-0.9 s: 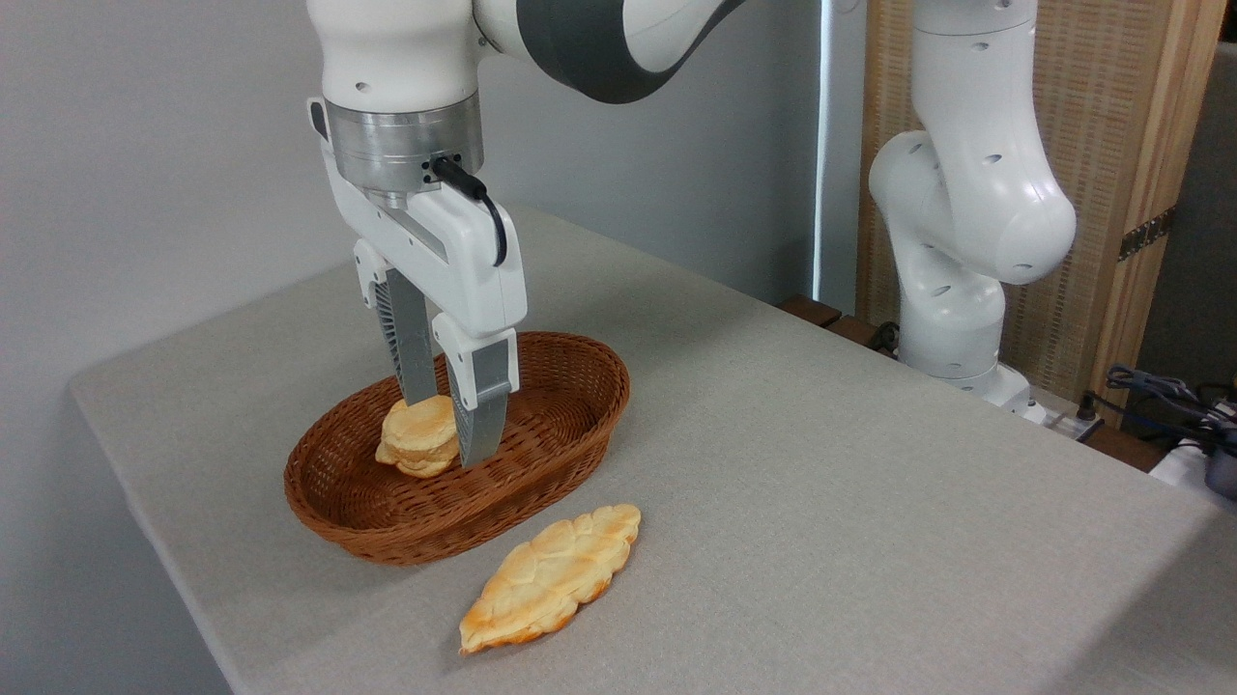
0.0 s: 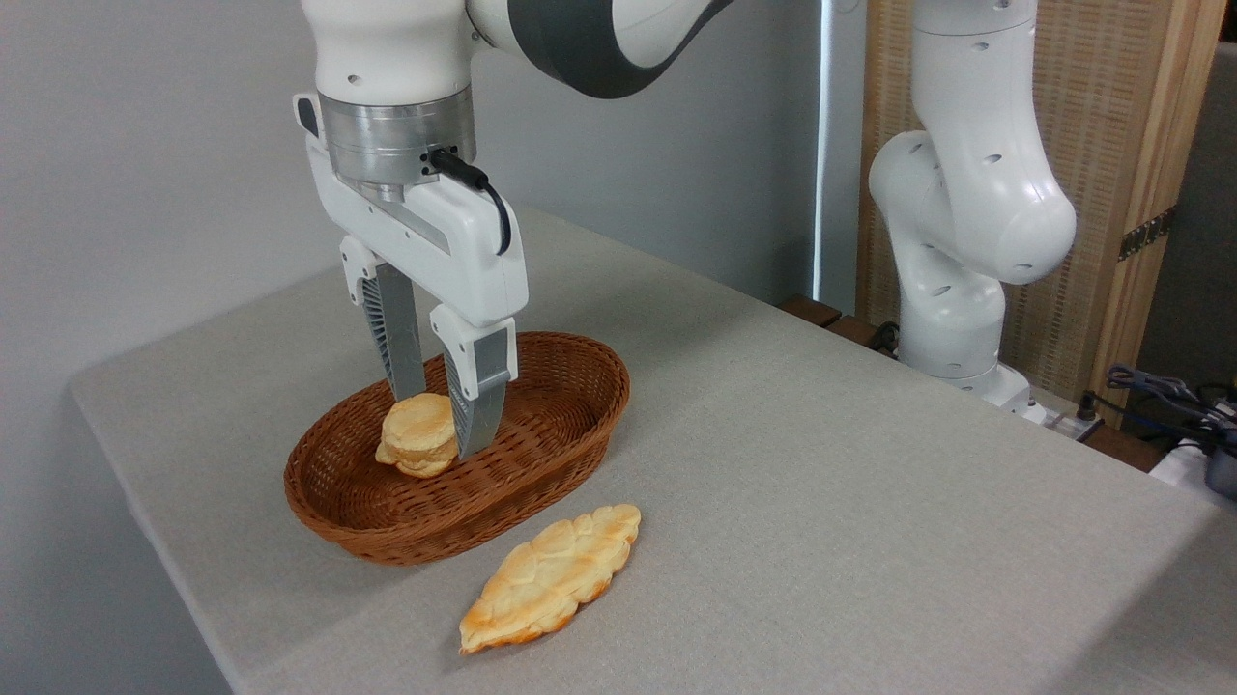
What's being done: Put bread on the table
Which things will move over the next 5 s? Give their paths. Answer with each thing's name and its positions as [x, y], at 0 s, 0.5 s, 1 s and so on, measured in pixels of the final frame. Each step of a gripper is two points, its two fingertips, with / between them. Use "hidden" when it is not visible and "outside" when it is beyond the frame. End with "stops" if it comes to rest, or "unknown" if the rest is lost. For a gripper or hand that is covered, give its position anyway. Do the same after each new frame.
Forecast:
round bread bun: [421, 434] [421, 434] [421, 434] [421, 434] [421, 434] [419, 435] [417, 436] [416, 436] [413, 434] [412, 439] [478, 497]
robot gripper: [408, 398]/[474, 456] [400, 388]/[462, 444] [400, 390]/[464, 446] [397, 384]/[458, 440] [409, 376]/[461, 426] [413, 396]/[454, 440] [414, 413]/[446, 453] [416, 418]/[440, 450] [414, 417]/[432, 444] [407, 415]/[431, 443] [463, 463]/[506, 495]

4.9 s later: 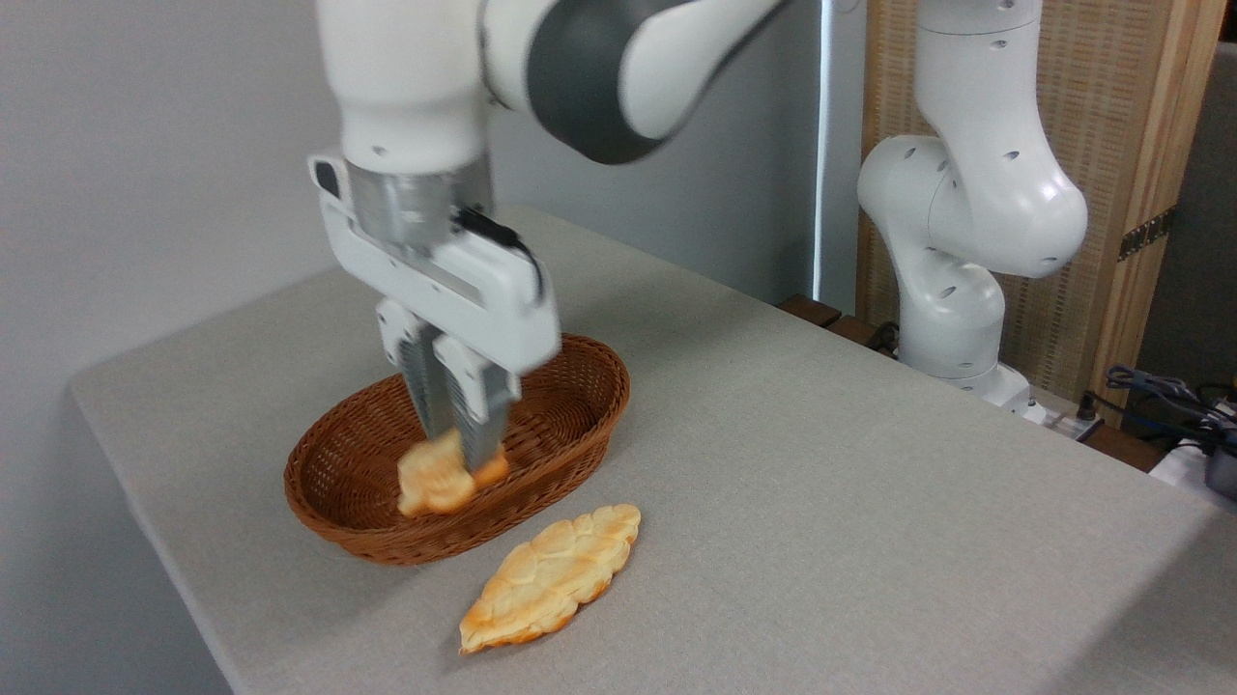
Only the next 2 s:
round bread bun: [450, 471] [590, 602] [598, 623] [613, 637] [623, 641]
robot gripper: [437, 436]/[477, 469] [570, 568]/[622, 600] [563, 579]/[638, 631] [528, 559]/[609, 622] [435, 479]/[500, 542]

